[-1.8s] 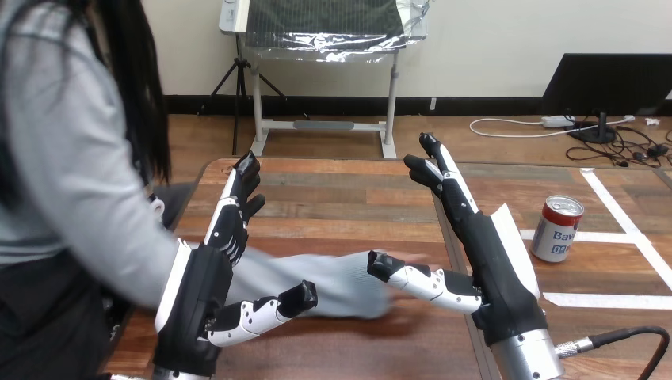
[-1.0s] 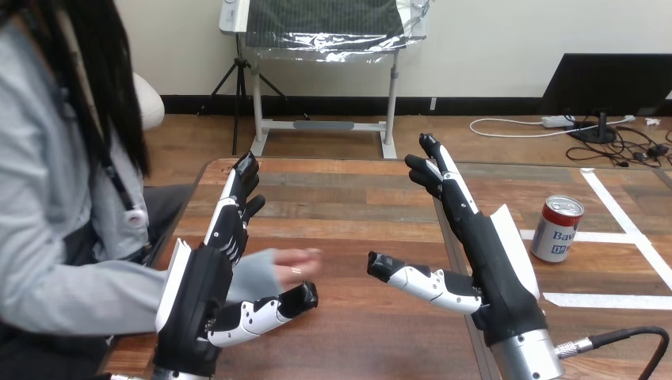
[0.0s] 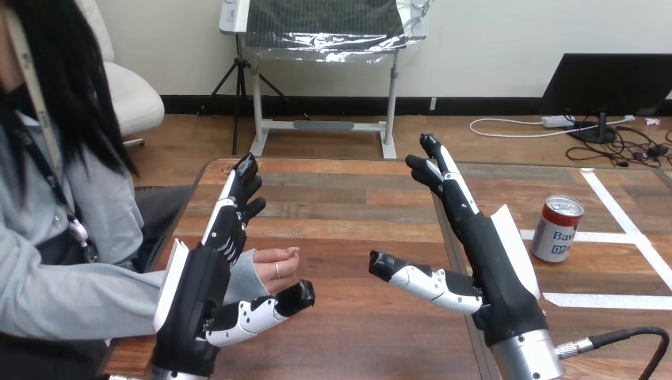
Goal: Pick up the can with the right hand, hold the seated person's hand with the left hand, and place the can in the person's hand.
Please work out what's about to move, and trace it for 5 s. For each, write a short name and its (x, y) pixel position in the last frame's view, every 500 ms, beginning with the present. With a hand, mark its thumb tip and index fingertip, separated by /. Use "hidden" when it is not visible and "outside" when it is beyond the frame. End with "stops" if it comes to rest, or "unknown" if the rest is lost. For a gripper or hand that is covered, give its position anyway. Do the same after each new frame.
right robot hand: (373, 260)/(425, 138) (374, 261)/(425, 141) (374, 262)/(423, 142) (376, 261)/(424, 142) (388, 248)/(438, 132) (419, 214)/(481, 100) (456, 185)/(523, 69) (485, 168)/(557, 59) (512, 155)/(588, 54) (529, 153)/(607, 65) (546, 152)/(626, 75)

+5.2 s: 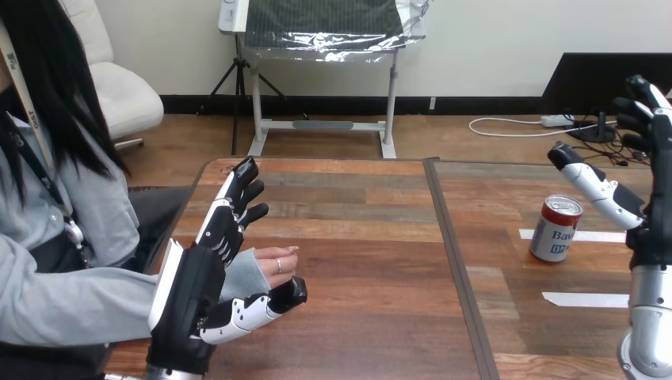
right robot hand: (553, 151)/(633, 80) (563, 156)/(646, 93) (565, 162)/(650, 105) (561, 169)/(647, 118) (554, 181)/(638, 137) (551, 192)/(630, 155) (547, 202)/(621, 172) (545, 211)/(617, 186) (547, 220)/(618, 196) (544, 225)/(616, 204) (537, 224)/(609, 204)

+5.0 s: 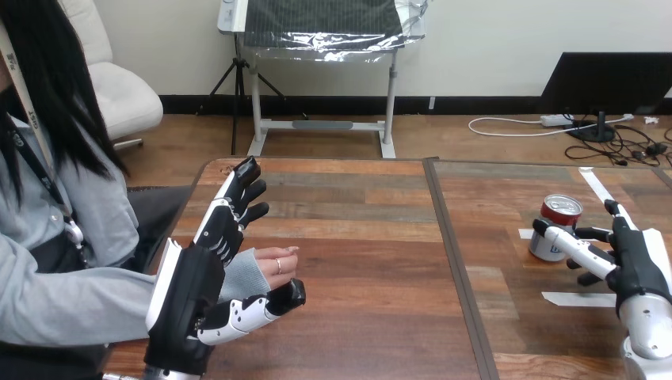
red and white can: (556, 229) (553, 227) (553, 227) (553, 227) (553, 227) (537, 228) (533, 228) (529, 228) stops
left robot hand: (299, 291)/(254, 161) (298, 290)/(253, 161) (297, 290)/(251, 160) (294, 290)/(248, 158) (294, 290)/(247, 158) (292, 291)/(247, 158) (289, 292)/(246, 159) (286, 292)/(244, 159) (283, 293)/(243, 160) stops
right robot hand: (537, 224)/(609, 204) (531, 219)/(606, 198) (528, 214)/(603, 193) (529, 210)/(602, 190) (528, 208)/(601, 186) (527, 204)/(603, 180) (528, 200)/(604, 177) (528, 197)/(604, 175) (528, 194)/(604, 172) (528, 190)/(602, 170) (527, 187)/(601, 167)

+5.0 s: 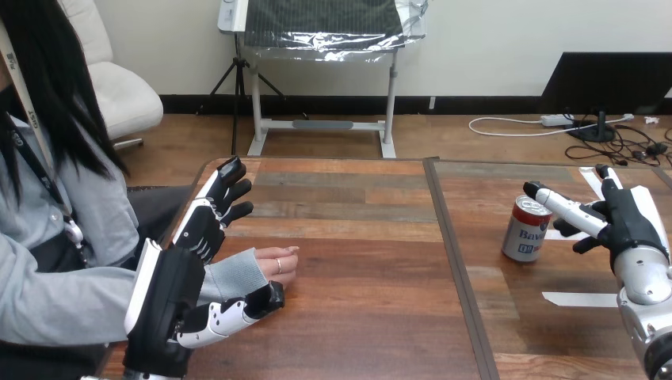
left robot hand: (278, 294)/(237, 160) (279, 296)/(238, 161) (281, 297)/(239, 162) (283, 298)/(241, 163) (284, 297)/(242, 164) (287, 297)/(246, 165) (288, 295)/(248, 167) (291, 292)/(250, 165) stops
right robot hand: (527, 187)/(601, 167) (532, 174)/(602, 154) (537, 162)/(604, 142) (544, 146)/(605, 127) (568, 120)/(604, 103) (608, 90)/(596, 77) (618, 81)/(564, 60) (595, 85)/(530, 58) (551, 106)/(496, 80) (510, 114)/(467, 100) (477, 123)/(453, 119)

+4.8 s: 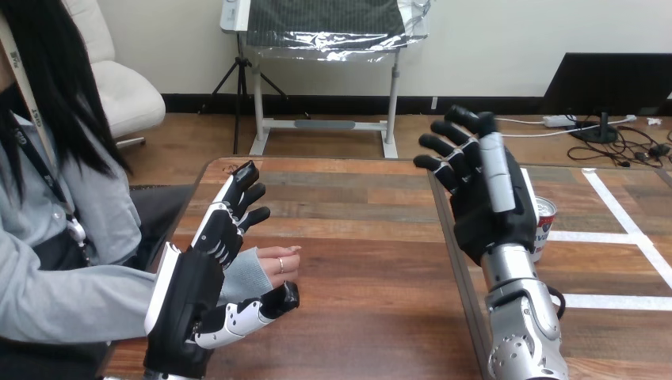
left robot hand: (294, 294)/(252, 165) (293, 294)/(251, 164) (293, 295)/(251, 164) (294, 295)/(251, 164) (295, 295)/(252, 164) (296, 296)/(253, 164) (296, 296)/(253, 164) (296, 295)/(252, 164) (291, 294)/(246, 162) (286, 293)/(240, 160) (283, 292)/(234, 158)
right robot hand: (486, 117)/(452, 111) (463, 132)/(455, 132) (446, 145)/(461, 143) (458, 149)/(474, 121) (470, 153)/(488, 98) (488, 161)/(541, 75) (504, 164)/(585, 79) (513, 157)/(594, 82) (520, 149)/(599, 86) (529, 139)/(603, 89) (541, 124)/(607, 86)

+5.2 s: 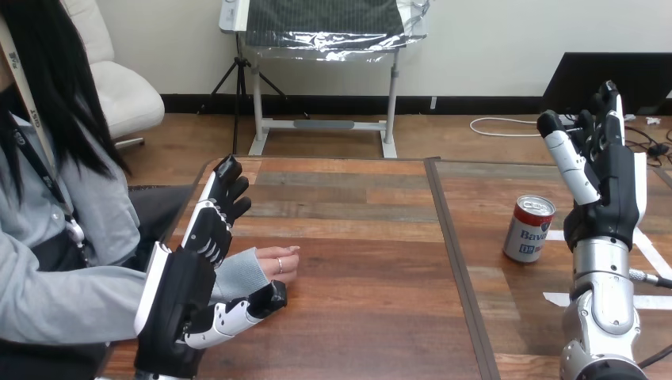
right robot hand: (546, 119)/(609, 85) (554, 119)/(615, 90) (559, 125)/(624, 98) (564, 131)/(630, 109) (569, 138)/(634, 120) (555, 152)/(623, 136) (552, 162)/(620, 150) (547, 168)/(611, 160) (539, 180)/(596, 176) (536, 185)/(591, 186) (533, 191)/(585, 195)

